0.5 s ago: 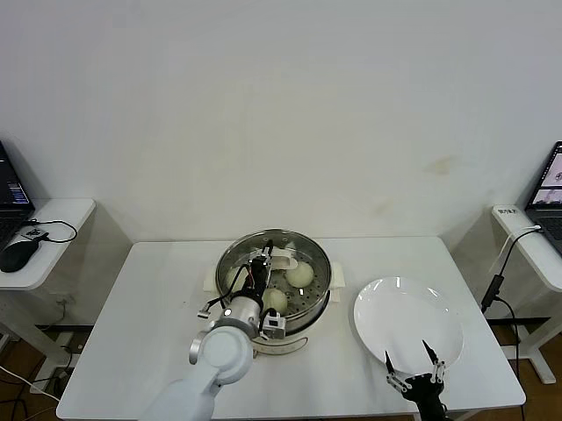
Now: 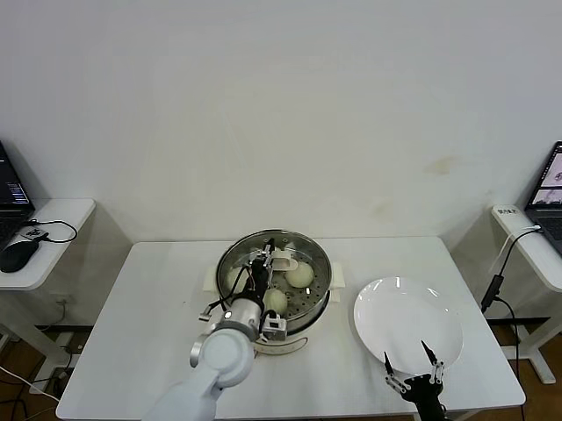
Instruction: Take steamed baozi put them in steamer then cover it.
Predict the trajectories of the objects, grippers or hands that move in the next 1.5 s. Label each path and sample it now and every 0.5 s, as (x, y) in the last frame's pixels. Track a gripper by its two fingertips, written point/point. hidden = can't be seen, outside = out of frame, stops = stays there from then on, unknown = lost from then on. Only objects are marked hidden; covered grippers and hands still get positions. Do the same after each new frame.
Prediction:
robot's left gripper: (273, 239)/(273, 245) (263, 237)/(267, 258) (219, 253)/(242, 280) (148, 311)/(190, 320)
robot's right gripper: (424, 343)/(387, 352) (422, 344)/(387, 353) (421, 347)/(385, 357) (411, 353)/(375, 363)

